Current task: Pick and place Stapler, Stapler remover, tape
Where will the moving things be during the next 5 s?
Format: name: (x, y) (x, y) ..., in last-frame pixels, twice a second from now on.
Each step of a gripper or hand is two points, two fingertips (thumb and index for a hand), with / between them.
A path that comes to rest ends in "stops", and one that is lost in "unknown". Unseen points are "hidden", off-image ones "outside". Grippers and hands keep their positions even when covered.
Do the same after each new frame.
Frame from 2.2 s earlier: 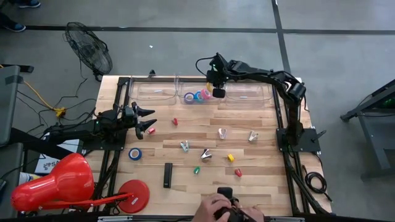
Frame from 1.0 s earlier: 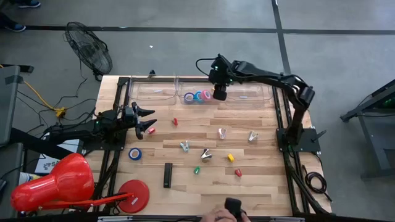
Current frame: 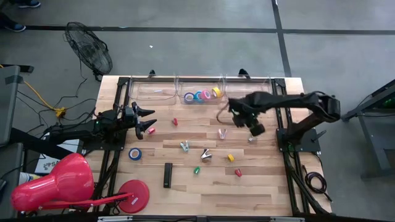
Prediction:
robot's right gripper: (248, 124)/(245, 120) (252, 137)/(248, 133) (255, 141)/(246, 133) (256, 140)/(248, 133) (258, 138)/(251, 132) (255, 136)/(251, 133) (248, 132)/(246, 129) (242, 107)/(241, 104) (242, 97)/(244, 94) (236, 96)/(239, 95) (236, 96)/(239, 95)

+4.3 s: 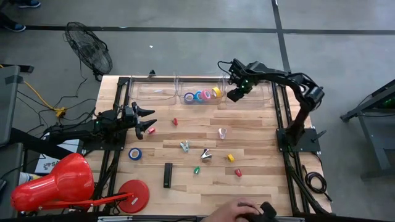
robot's right gripper: (238, 97)/(240, 94) (236, 96)/(239, 95) (234, 96)/(240, 94) (235, 94)/(242, 92) (234, 93)/(243, 89) (231, 102)/(234, 93) (231, 121)/(226, 111) (228, 134)/(221, 125) (224, 133)/(232, 126) (220, 135)/(230, 131) (217, 136)/(227, 133)

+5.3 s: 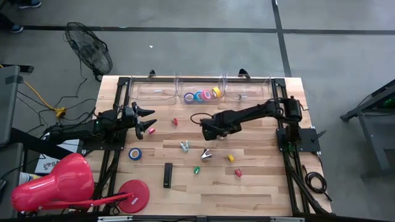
pink staple remover: (222, 134) (221, 134) (222, 134) hidden hidden hidden (248, 92) (249, 94) (251, 94) stops
hand on the left: outside outside outside outside outside (251, 218)/(257, 206) (254, 213)/(260, 201) (256, 213)/(262, 201) (256, 213)/(262, 202) (259, 216)/(265, 204) (258, 220)/(264, 214)
robot's right gripper: (216, 134)/(226, 131) (218, 133)/(224, 131) (221, 131)/(224, 130) (226, 106)/(229, 105) (242, 89)/(244, 87) (239, 93)/(241, 91) (244, 91)/(247, 90) (250, 93)/(253, 92) (249, 95)/(254, 93) (246, 93)/(252, 90) (241, 90)/(245, 84)

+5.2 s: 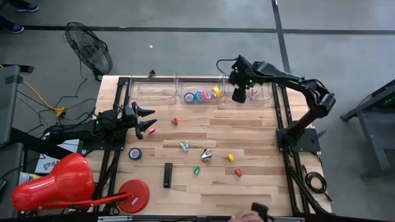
robot's right gripper: (235, 93)/(237, 86) (223, 110)/(221, 102) (211, 134)/(207, 126) (209, 155)/(201, 144) (210, 159)/(202, 149) (211, 160)/(203, 150) (210, 157)/(205, 151) (208, 155)/(206, 152) (209, 149)/(209, 146) (227, 132)/(229, 130) (245, 103)/(247, 101)

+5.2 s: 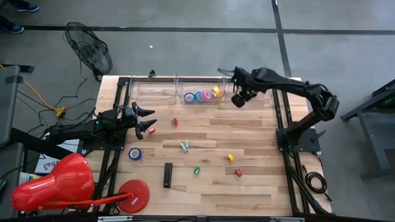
robot's right gripper: (245, 97)/(247, 95) (238, 88)/(240, 86) (235, 93)/(238, 92) (236, 95)/(240, 93) (235, 97)/(242, 94) (237, 93)/(243, 89) (243, 92)/(250, 88) (245, 101)/(252, 97) (246, 123)/(252, 117) (247, 144)/(254, 137) (245, 171)/(249, 165)

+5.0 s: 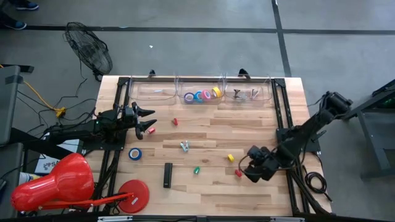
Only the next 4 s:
robot's right gripper: (245, 171)/(249, 165) (248, 179)/(251, 172) (243, 177)/(249, 171) (237, 170)/(244, 165) (236, 171)/(243, 165) (235, 174)/(241, 169) stops

